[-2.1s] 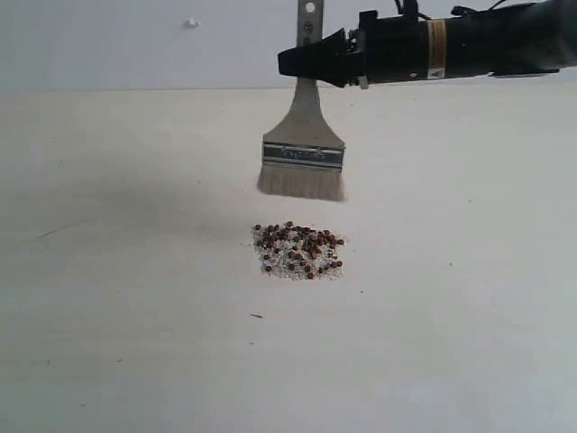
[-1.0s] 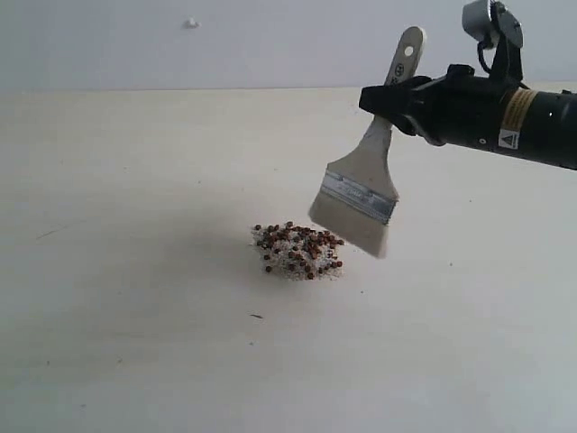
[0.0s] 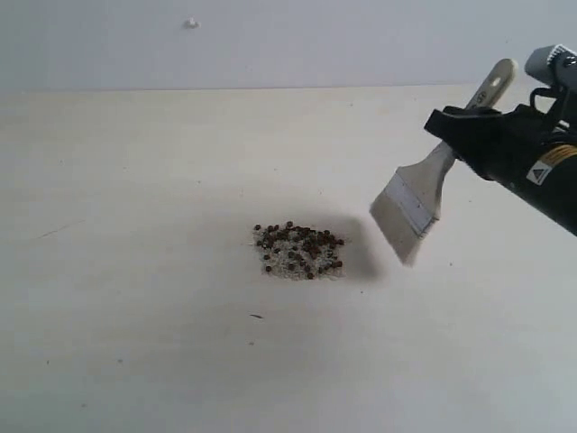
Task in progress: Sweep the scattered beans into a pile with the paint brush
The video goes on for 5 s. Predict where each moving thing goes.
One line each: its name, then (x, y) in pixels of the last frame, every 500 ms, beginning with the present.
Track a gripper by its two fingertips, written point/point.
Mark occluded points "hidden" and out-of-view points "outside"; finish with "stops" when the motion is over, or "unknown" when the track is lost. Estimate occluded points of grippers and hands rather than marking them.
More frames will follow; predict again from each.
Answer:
wide paint brush with pale handle: (429, 175) (410, 180) (398, 200) (379, 208) (378, 197) (378, 185) (312, 142) (280, 128) (264, 120) (244, 111) (263, 111)
black robot gripper: (427, 127)/(437, 118) (411, 136)/(422, 129) (404, 157)/(415, 151) (385, 165)/(396, 158) (377, 149)/(388, 142) (369, 133)/(380, 125) (289, 87)/(298, 78) (247, 83)/(250, 73) (233, 74)/(235, 65) (219, 54)/(222, 46) (254, 42)/(261, 35)

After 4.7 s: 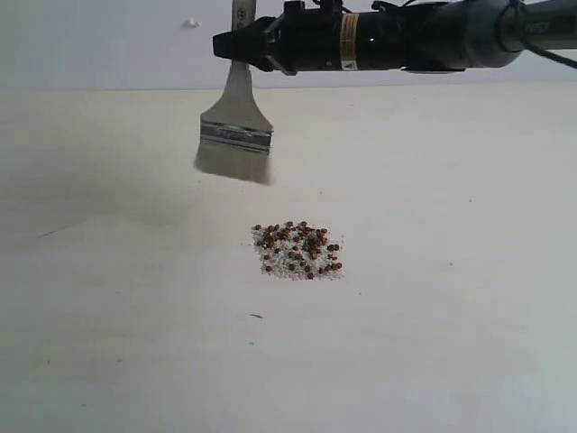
wide paint brush with pale handle: (236, 110) (280, 112) (275, 159) (265, 182) (266, 188) (266, 194) (267, 200) (323, 147) (372, 118) (395, 188) (397, 238)
black robot gripper: (213, 49)/(215, 41) (281, 38)/(291, 32) (285, 115)/(296, 112) (276, 143)/(287, 139) (274, 149)/(285, 146) (273, 156)/(284, 153) (271, 163)/(282, 160) (323, 94)/(335, 89) (365, 53)/(376, 47) (367, 127)/(370, 119) (361, 183)/(359, 174)

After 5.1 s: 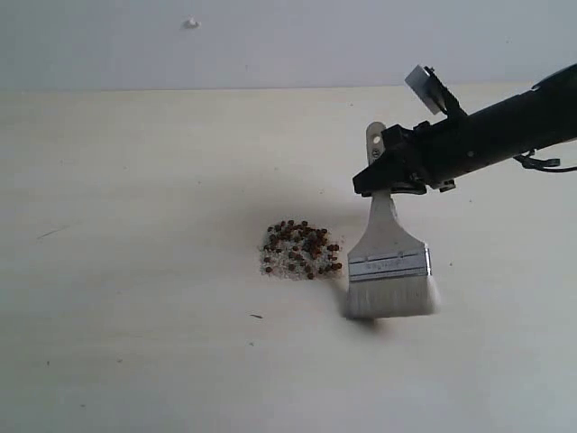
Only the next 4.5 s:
wide paint brush with pale handle: (389, 244) (388, 247) (387, 250) (380, 256) (375, 260) stops
black robot gripper: (357, 190)/(354, 181) (356, 176)/(355, 166) (355, 162)/(356, 151) (382, 120)/(382, 109) (404, 87)/(405, 75) outside outside outside outside outside

